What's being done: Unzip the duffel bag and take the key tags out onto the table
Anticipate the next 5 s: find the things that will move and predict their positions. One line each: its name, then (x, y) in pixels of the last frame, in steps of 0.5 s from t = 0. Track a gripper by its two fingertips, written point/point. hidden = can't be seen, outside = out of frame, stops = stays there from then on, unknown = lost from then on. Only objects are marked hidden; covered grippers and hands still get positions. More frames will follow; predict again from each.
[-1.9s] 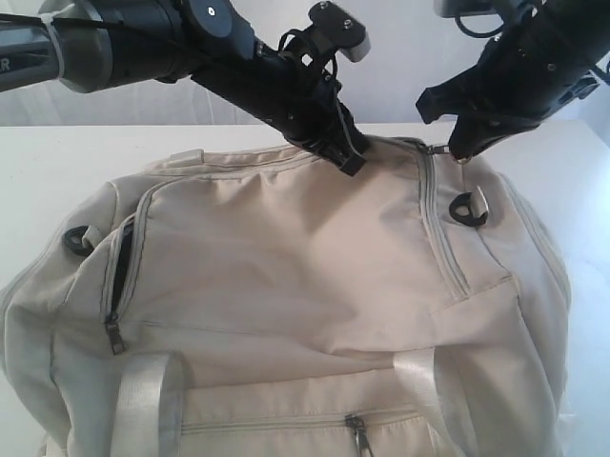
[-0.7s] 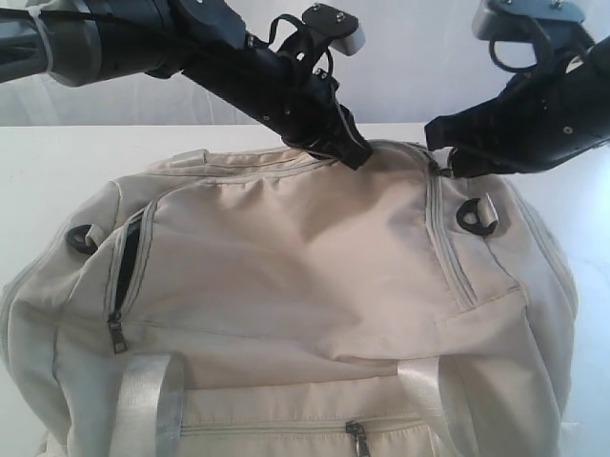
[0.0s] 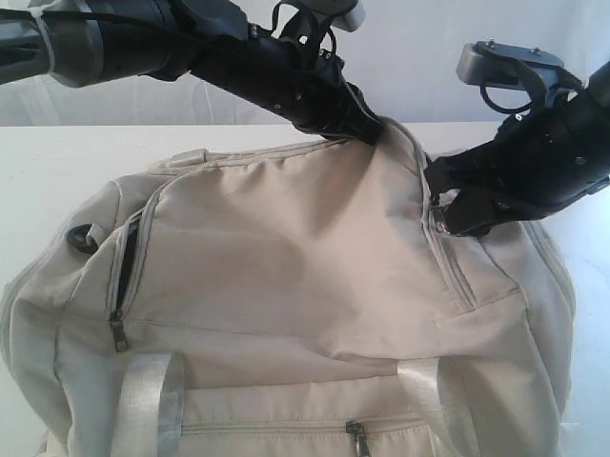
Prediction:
robot's left gripper: (377, 123)/(383, 125) (377, 124)/(382, 126) (375, 132)/(380, 134) (358, 167)/(363, 170) (356, 310)/(362, 316) outside outside outside (271, 320)/(295, 345) (110, 430)/(129, 453) outside
robot's right gripper: (445, 227)/(446, 227) (492, 286)/(493, 286) (502, 323)/(513, 320) (485, 294)/(547, 277) (544, 280)/outside (544, 285)/outside (535, 284)/(603, 268) (431, 285)/(453, 278) (409, 305)/(416, 302) (365, 355)/(369, 352) (481, 386)/(482, 386)

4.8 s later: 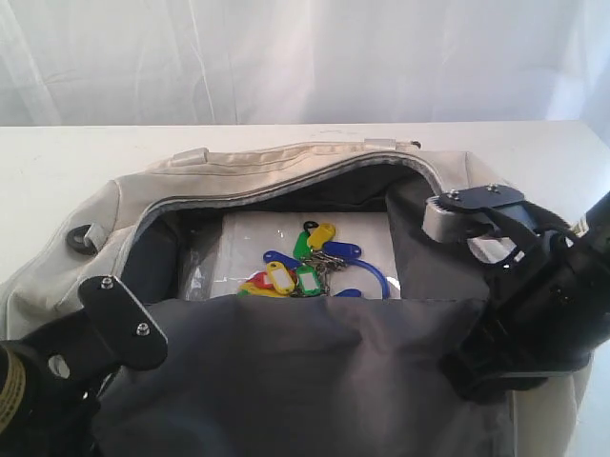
ring of colorful key tags: (312, 282) (312, 282) (312, 282) (312, 282) (313, 281) (284, 274) (264, 270) (264, 271) (264, 272) (272, 262) (289, 239)
robot's left gripper: outside (109, 404)/(129, 425) (146, 193)/(172, 208) (257, 228)/(273, 235) (295, 263)/(347, 290) (288, 250)/(327, 273) (244, 210)/(285, 236) (300, 242)/(348, 252) (320, 270)/(365, 273) (338, 268)/(347, 269) (344, 206)/(353, 207)
robot's right gripper: (448, 388)/(448, 388) (485, 307)/(486, 307) (522, 205)/(522, 205) (521, 208)/(521, 208) stops

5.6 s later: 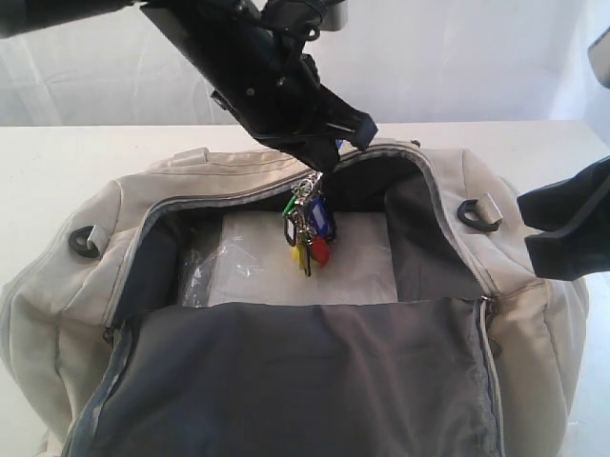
ring of colorful key tags: (310, 211) (228, 179) (177, 197) (173, 288) (173, 288) (173, 288) (180, 292) (179, 275) (165, 243) (110, 211) (39, 202)
robot's left gripper: (329, 155)/(339, 156) (254, 94)/(264, 97) (102, 14)/(109, 17) outside (182, 235)/(185, 239) (196, 245)/(202, 288) (193, 275)/(193, 295) (212, 206)/(215, 227) (173, 131)/(180, 155) (59, 54)/(70, 83) outside
robot's right gripper: (521, 210)/(521, 210) (521, 210)/(521, 210) (520, 217)/(520, 217) (519, 222)/(519, 222) (518, 217)/(518, 217) stops

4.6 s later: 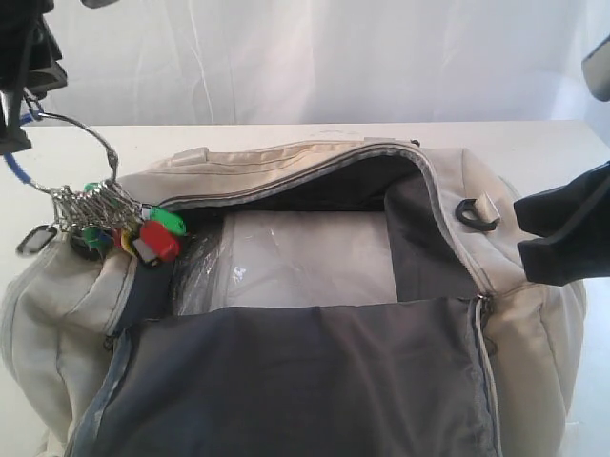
ring of colorful key tags: (97, 205) (25, 202) (14, 236) (32, 283) (45, 297) (57, 308) (61, 312) stops
robot's left gripper: (42, 46)/(54, 75) outside outside (32, 154)/(49, 171) (65, 192)/(82, 203) (68, 217)/(86, 222) (64, 225)/(97, 235) (6, 130)/(28, 135) outside outside (46, 343)/(50, 344)

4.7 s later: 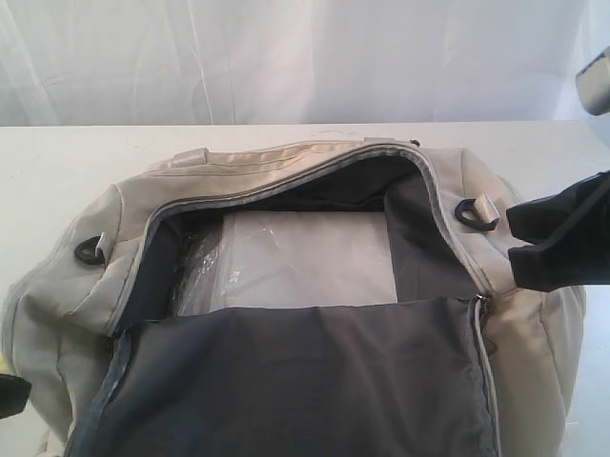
beige duffel bag: (293, 309) (298, 309) (311, 309) (347, 308) (379, 307) (372, 307) stops
robot's left gripper: (20, 391)/(24, 392) outside (112, 319)/(116, 320) (229, 362)/(232, 362) (284, 363)/(287, 364) (181, 268)/(184, 269) outside outside outside outside outside
robot's right gripper: (510, 223)/(510, 223) (508, 223)/(508, 223) (501, 223)/(501, 223) (501, 223)/(501, 223) (501, 223)/(501, 223) (501, 223)/(501, 223) (529, 201)/(529, 201) (584, 177)/(584, 177) stops

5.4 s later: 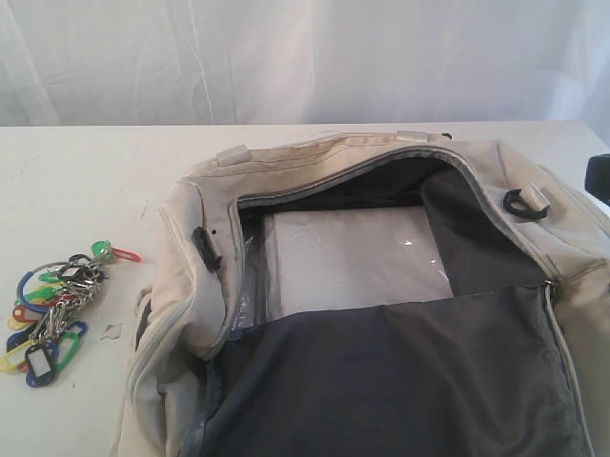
robot's right gripper: (585, 175)/(585, 175) (585, 175)/(585, 175) (585, 175)/(585, 175) (585, 175)/(585, 175) (585, 175)/(585, 175) (585, 175)/(585, 175) (585, 175)/(585, 175) outside outside outside outside

